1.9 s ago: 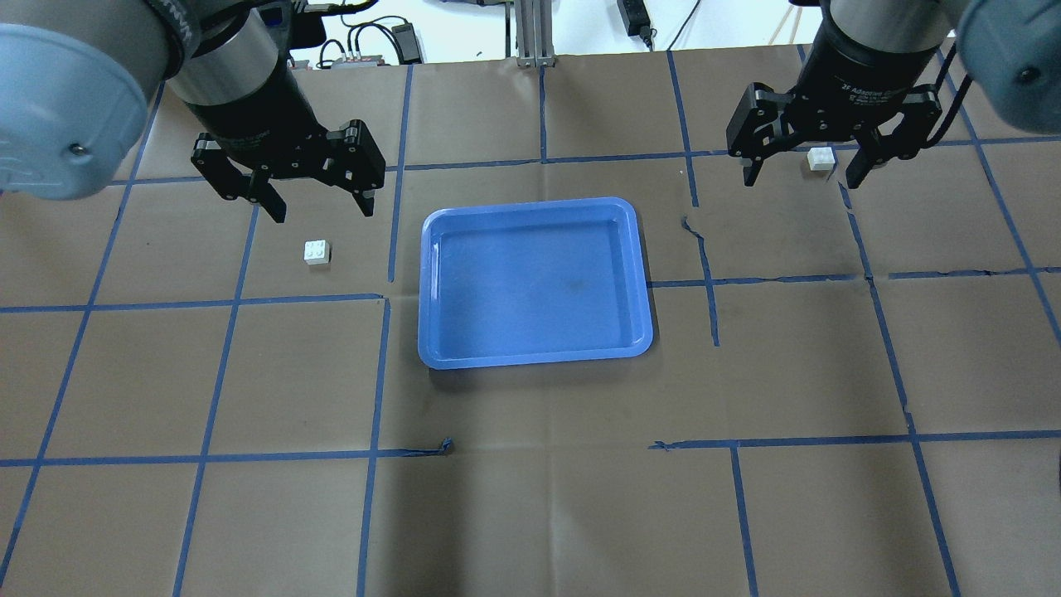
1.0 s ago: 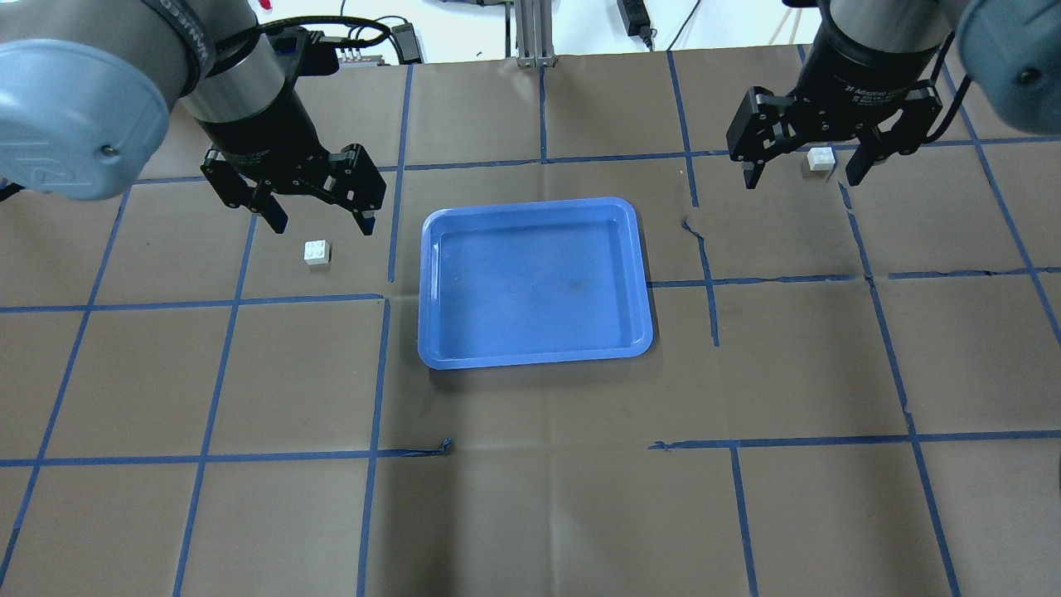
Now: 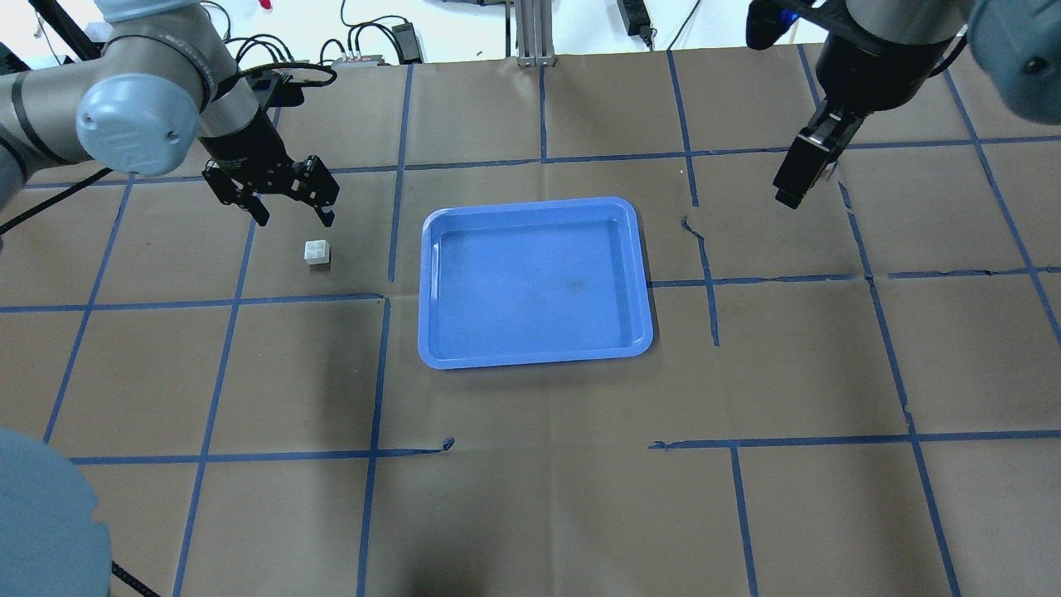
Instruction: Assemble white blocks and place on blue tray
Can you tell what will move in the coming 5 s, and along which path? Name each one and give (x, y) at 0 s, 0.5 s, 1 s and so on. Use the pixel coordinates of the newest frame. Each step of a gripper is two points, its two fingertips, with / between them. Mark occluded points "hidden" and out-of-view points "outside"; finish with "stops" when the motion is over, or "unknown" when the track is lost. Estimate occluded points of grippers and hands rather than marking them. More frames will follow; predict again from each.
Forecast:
small white block: (317, 252) (317, 252) (317, 252) (317, 252) (317, 252) (315, 248) (388, 226) (473, 247) (509, 275) (519, 287) (525, 295)
robot's left gripper: (272, 220)/(330, 221) (294, 227)/(347, 228) (287, 236)/(340, 237) (286, 244)/(338, 245) (298, 251)/(337, 253) (307, 238)/(325, 243) (376, 215)/(388, 229) (469, 240)/(473, 259) (507, 265)/(506, 284) (515, 281)/(516, 300) (518, 284)/(521, 303)
robot's right gripper: (792, 203)/(831, 143) (842, 194)/(847, 129) (913, 129)/(900, 70) (929, 87)/(909, 36) (901, 120)/(882, 72) (865, 151)/(850, 106) (843, 171)/(831, 126) (841, 186)/(829, 142) (838, 194)/(826, 151) (835, 189)/(826, 152) (830, 178)/(824, 151)

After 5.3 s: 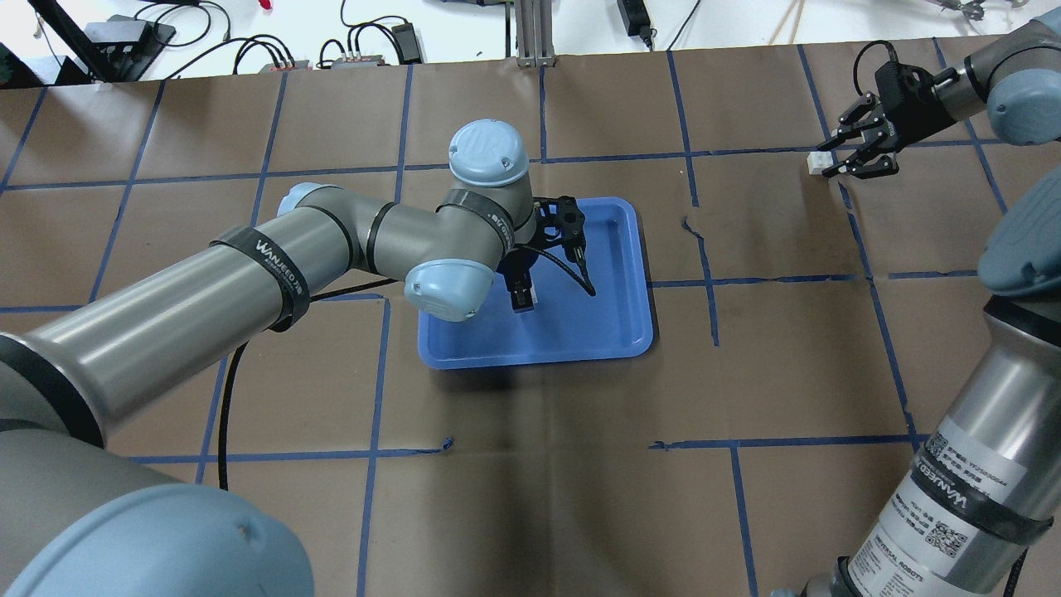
small white block: (819, 163) (819, 163) (822, 138) (822, 121) (815, 123) (798, 138) (742, 174) (686, 210) (624, 243) (576, 284) (553, 297)
robot's left gripper: (518, 280)/(522, 304) (515, 265)/(524, 312) (513, 251)/(523, 301) (474, 221)/(492, 274) (406, 212)/(454, 260) (369, 224)/(441, 256) (343, 238)/(427, 254) (279, 233)/(365, 236) (257, 230)/(344, 230) stops
robot's right gripper: (826, 173)/(821, 149) (823, 169)/(820, 152) (829, 156)/(826, 138) (824, 129)/(821, 110) (819, 134)/(815, 114) (815, 143)/(811, 123) (782, 169)/(777, 150) (697, 220)/(691, 199) (611, 261)/(610, 240) (576, 296)/(576, 274) (553, 308)/(553, 287)

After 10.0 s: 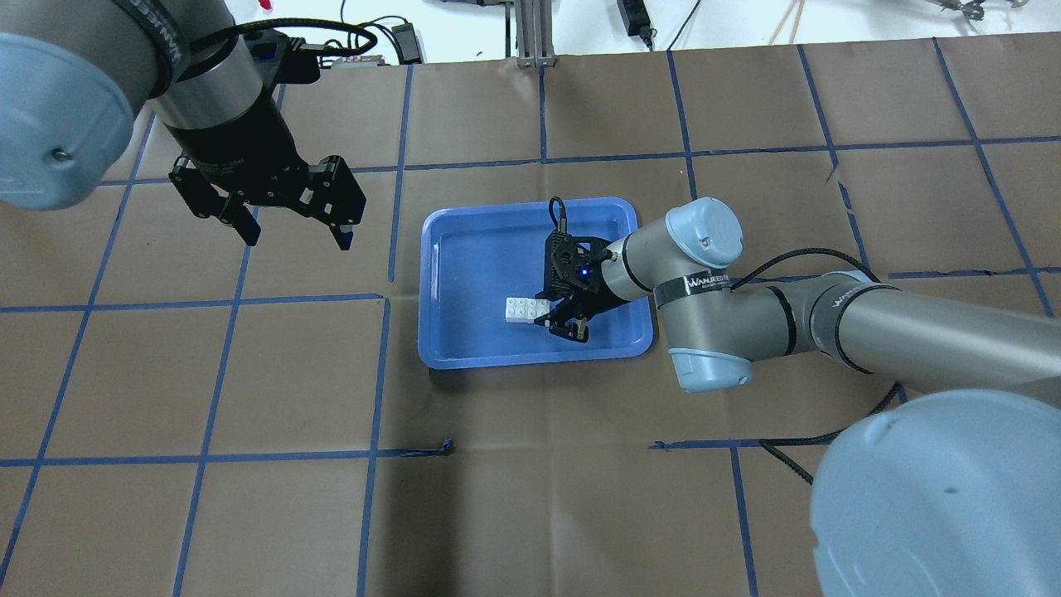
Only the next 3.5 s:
robot's right gripper: (539, 321)/(540, 300) (539, 322)/(540, 299) (540, 326)/(541, 296) (540, 329)/(543, 289) (543, 323)/(548, 269) (561, 301)/(571, 247) (616, 259)/(640, 210) (676, 211)/(733, 176)

